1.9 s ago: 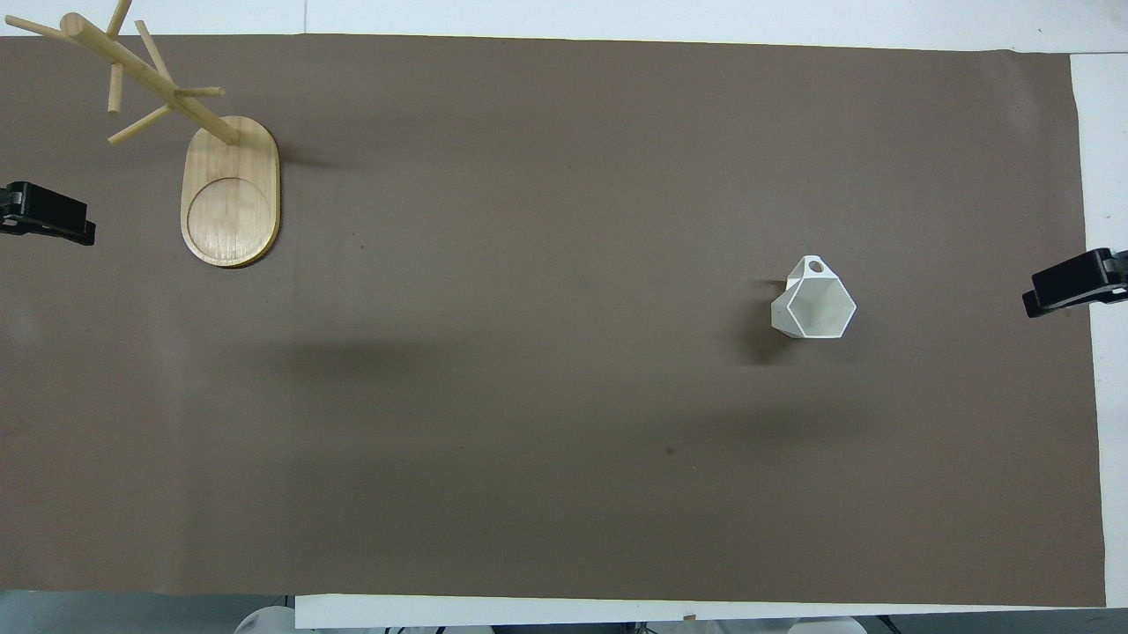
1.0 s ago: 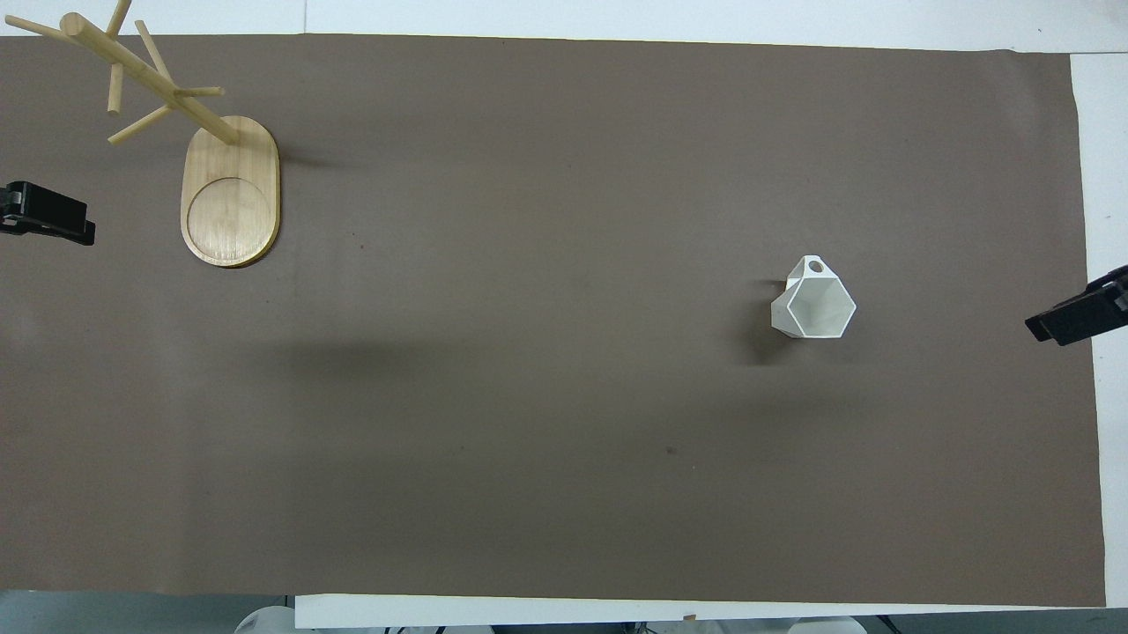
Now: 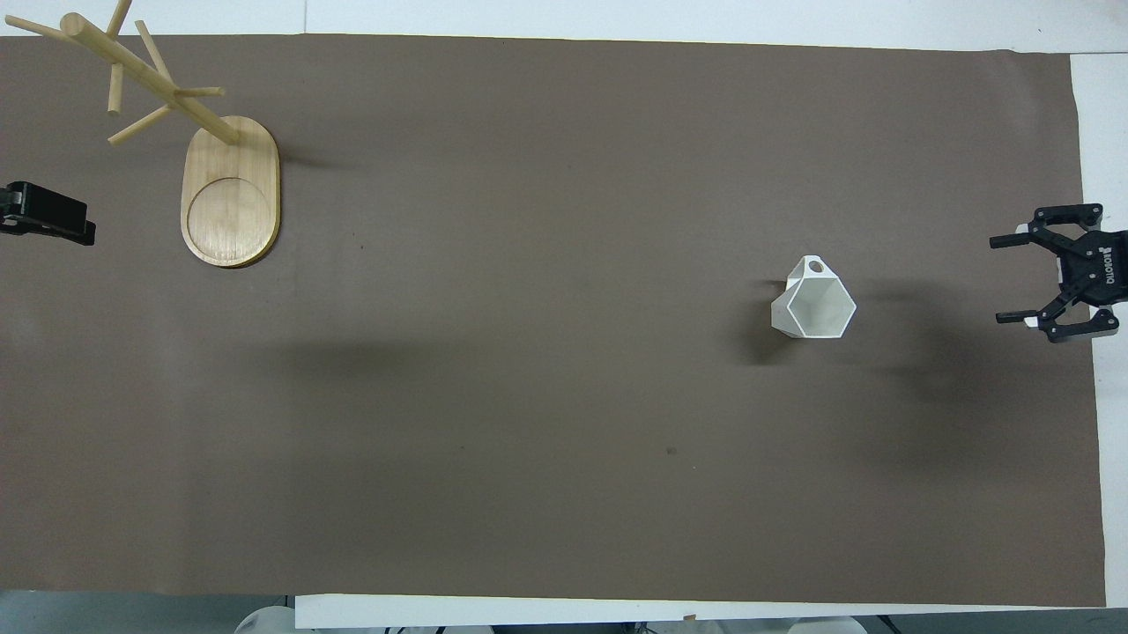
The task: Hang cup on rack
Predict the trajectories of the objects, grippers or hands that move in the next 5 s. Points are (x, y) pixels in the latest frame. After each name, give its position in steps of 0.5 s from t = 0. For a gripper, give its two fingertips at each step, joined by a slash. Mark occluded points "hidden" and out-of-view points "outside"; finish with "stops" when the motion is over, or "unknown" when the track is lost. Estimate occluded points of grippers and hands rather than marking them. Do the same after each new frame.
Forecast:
white hexagonal cup: (814, 301) (814, 301) (814, 301) (814, 301) (814, 301) (813, 300) (785, 284) (689, 239) (562, 219) (478, 225) (453, 238)
robot's left gripper: (80, 235)/outside (80, 235)/outside (80, 235)/outside (80, 235)/outside (80, 235)/outside (80, 235)/outside (80, 235)/outside (80, 235)/outside (168, 235)/(72, 239) (334, 226)/(243, 242) (400, 225)/(316, 244)
robot's right gripper: (993, 242)/(998, 310) (911, 270)/(914, 334) (849, 279)/(852, 343) (822, 280)/(825, 342) (808, 278)/(812, 341) (793, 276)/(798, 337) (773, 271)/(776, 322) (663, 213)/(663, 272) (545, 201)/(536, 260) (476, 212)/(460, 271) (462, 222)/(446, 282)

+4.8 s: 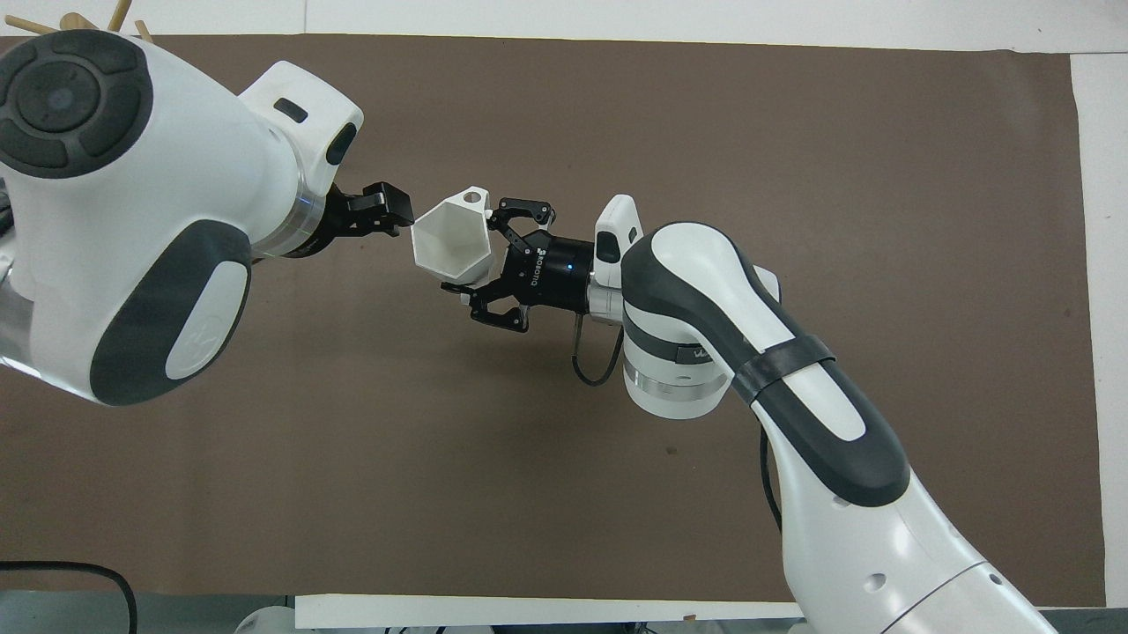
white hexagonal cup: (453, 238) (453, 238) (453, 238) (454, 238) (455, 236) (461, 220) (410, 185) (352, 149) (310, 124) (280, 112) (260, 104)
robot's left gripper: (386, 224)/(300, 243) (424, 226)/(345, 246) (433, 238)/(392, 250) (421, 248)/(418, 249) (422, 247)/(419, 248) (425, 237)/(421, 238) (375, 187)/(372, 189) (320, 177)/(319, 179) (277, 152)/(277, 155) (255, 144)/(254, 147) (234, 135)/(233, 137)
robot's right gripper: (461, 223)/(445, 283) (463, 222)/(447, 281) (462, 224)/(446, 283) (462, 224)/(446, 283) (463, 223)/(447, 281) (485, 197)/(462, 268) (623, 134)/(617, 215) (739, 153)/(735, 225) (854, 172)/(829, 237) (1027, 193)/(951, 233) outside/(1075, 265)

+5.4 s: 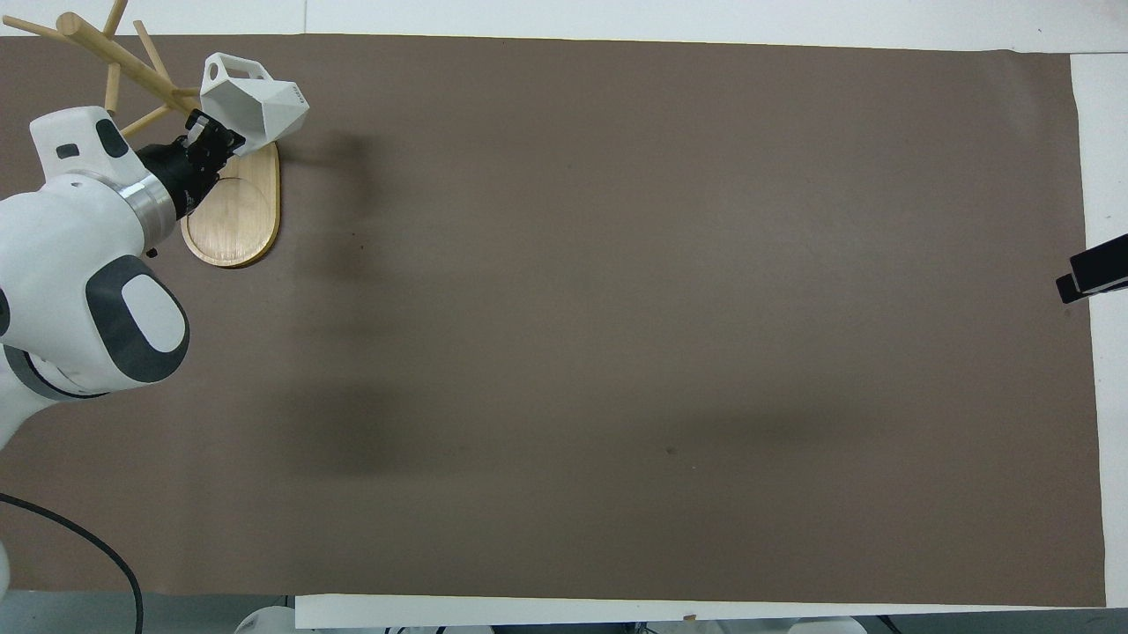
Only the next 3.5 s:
white hexagonal cup: (254, 102) (254, 106) (248, 111) (236, 119) (228, 118) (222, 109) (222, 120) (224, 122)
robot's left gripper: (231, 135)/(230, 138) (229, 138)/(228, 141) (224, 142)/(223, 144) (215, 150)/(214, 153) (201, 154)/(199, 159) (190, 167)/(175, 210) (94, 251)/(19, 298) (43, 272)/outside
robot's right gripper: outside/(1067, 289) outside/(1046, 300) outside/(1041, 299) stops

